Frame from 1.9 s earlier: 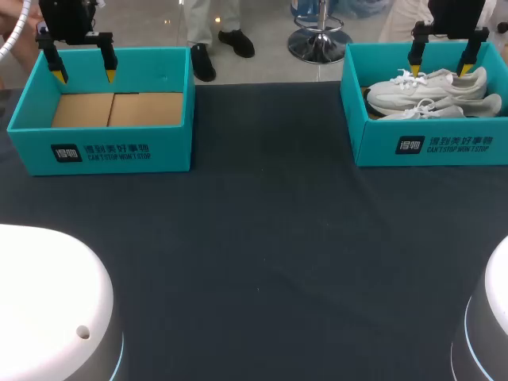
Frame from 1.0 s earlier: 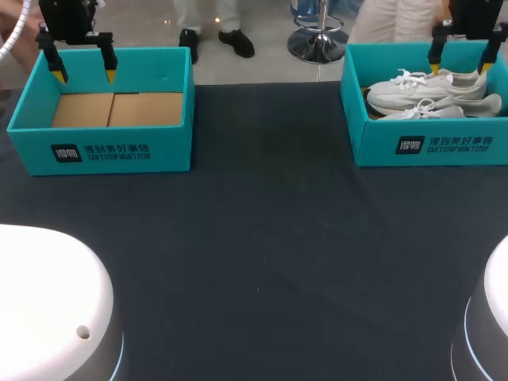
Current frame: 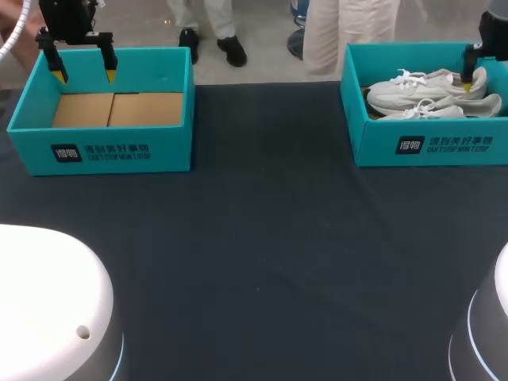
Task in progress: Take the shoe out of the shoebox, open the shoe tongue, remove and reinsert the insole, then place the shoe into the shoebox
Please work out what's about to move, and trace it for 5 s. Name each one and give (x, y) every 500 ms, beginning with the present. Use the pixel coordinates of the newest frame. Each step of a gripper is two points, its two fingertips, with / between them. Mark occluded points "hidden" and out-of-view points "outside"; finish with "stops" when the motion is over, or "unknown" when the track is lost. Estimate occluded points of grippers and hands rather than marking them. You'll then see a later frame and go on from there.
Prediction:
white sneaker: (436, 121) (436, 121) (436, 121) (437, 121) (437, 121) (438, 108) (439, 94) (441, 80) (441, 69) (441, 63) (428, 70)
robot's right gripper: (468, 91)/(506, 89) (470, 103)/outside (469, 112)/(506, 110) (476, 116)/(501, 114) (484, 118)/(501, 118) (490, 118)/(494, 118) (497, 105)/(501, 105) (505, 73)/outside outside outside (506, 54)/outside

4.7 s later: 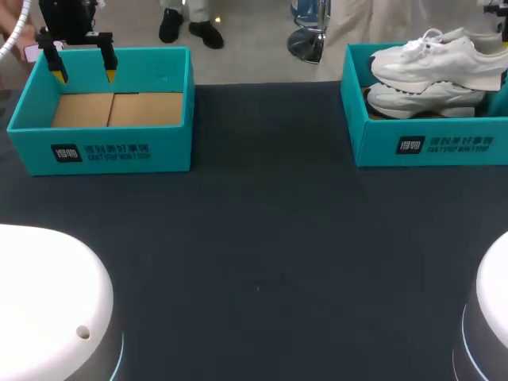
white sneaker: (441, 63) (420, 75) (392, 92) (353, 123) (317, 156) (295, 179) (287, 194) (279, 209) (277, 225) (275, 242) (277, 242)
robot's right gripper: outside (498, 58)/(503, 58) (466, 81)/(471, 81) (433, 108)/(438, 108) (397, 145)/(402, 145) (375, 170)/(380, 170) (372, 169)/(377, 170) (358, 193)/(363, 193) (347, 221)/(351, 221) (346, 233)/(351, 234) (339, 232)/(355, 233)

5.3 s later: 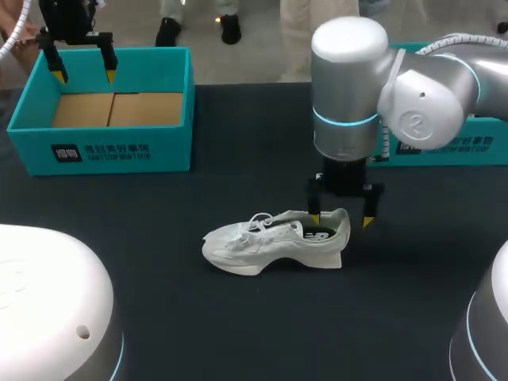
robot's right gripper: (324, 225)/(359, 226) (324, 214)/(365, 207) (343, 218)/(372, 199) (337, 215)/(364, 194) (339, 220)/(350, 190) (365, 229)/(357, 194) (376, 230)/(369, 195) (395, 241)/(391, 204) (398, 250)/(393, 213) (397, 249)/(393, 212) (390, 249)/(386, 213)

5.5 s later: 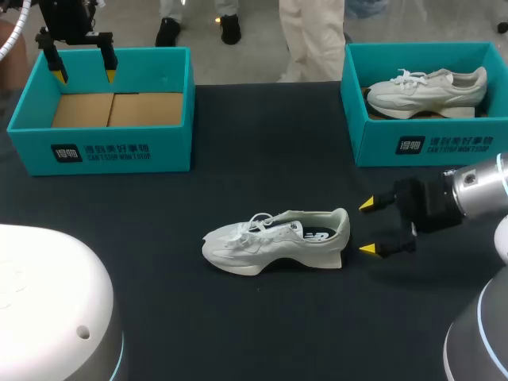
robot's left gripper: (67, 82)/(108, 81) (67, 82)/(108, 81) (67, 82)/(108, 81) (67, 82)/(108, 81) (67, 82)/(108, 81) (68, 82)/(109, 82) (83, 96)/(127, 93) (111, 129)/(156, 126) (153, 160)/(198, 158) (198, 183)/(242, 185) (234, 197)/(278, 202)
robot's right gripper: (365, 250)/(364, 214) (343, 255)/(343, 220) (331, 257)/(330, 222) (325, 259)/(323, 226) stops

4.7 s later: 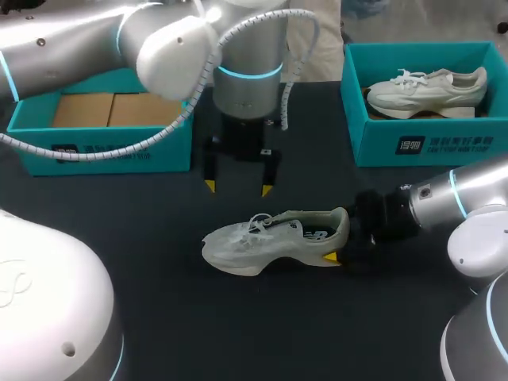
robot's left gripper: (212, 188)/(256, 192) (244, 201)/(287, 208) (259, 206)/(300, 216) (265, 211)/(305, 223) (260, 215)/(299, 228) (249, 218)/(289, 226) (255, 227)/(279, 230) (266, 225)/(268, 225) (251, 213)/(253, 213) (234, 218)/(236, 218) (222, 224)/(229, 225)

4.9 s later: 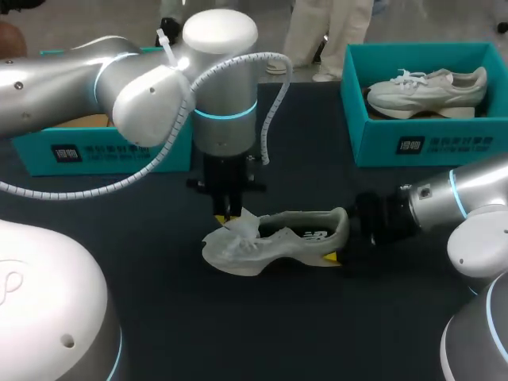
robot's left gripper: (227, 223)/(229, 223) (204, 229)/(235, 230) (194, 231)/(228, 232) (207, 215)/(247, 223) (223, 182)/(253, 200) (243, 168)/(256, 196) (252, 167)/(246, 200) (262, 171)/(263, 183) (268, 176)/(268, 179) (287, 197)/(287, 197) (300, 223)/(300, 223)

